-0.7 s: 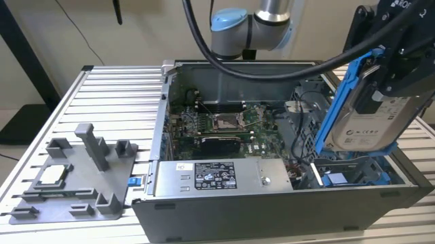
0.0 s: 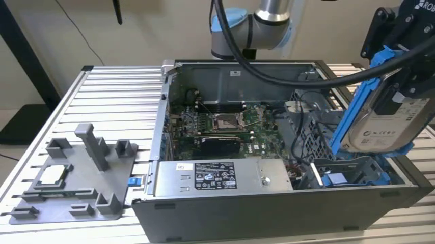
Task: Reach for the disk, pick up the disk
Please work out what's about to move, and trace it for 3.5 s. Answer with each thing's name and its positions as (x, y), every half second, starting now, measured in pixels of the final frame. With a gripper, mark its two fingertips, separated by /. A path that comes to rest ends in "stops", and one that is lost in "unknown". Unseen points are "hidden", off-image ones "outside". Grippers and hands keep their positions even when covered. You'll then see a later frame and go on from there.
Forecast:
hard drive in blue caddy: (388, 106) (396, 106) (401, 105) (399, 104) (398, 103) stops
gripper: (377, 106)/(377, 106) (386, 106)/(386, 106) (387, 106)/(387, 106) (387, 106)/(387, 106) (383, 102)/(383, 102) stops

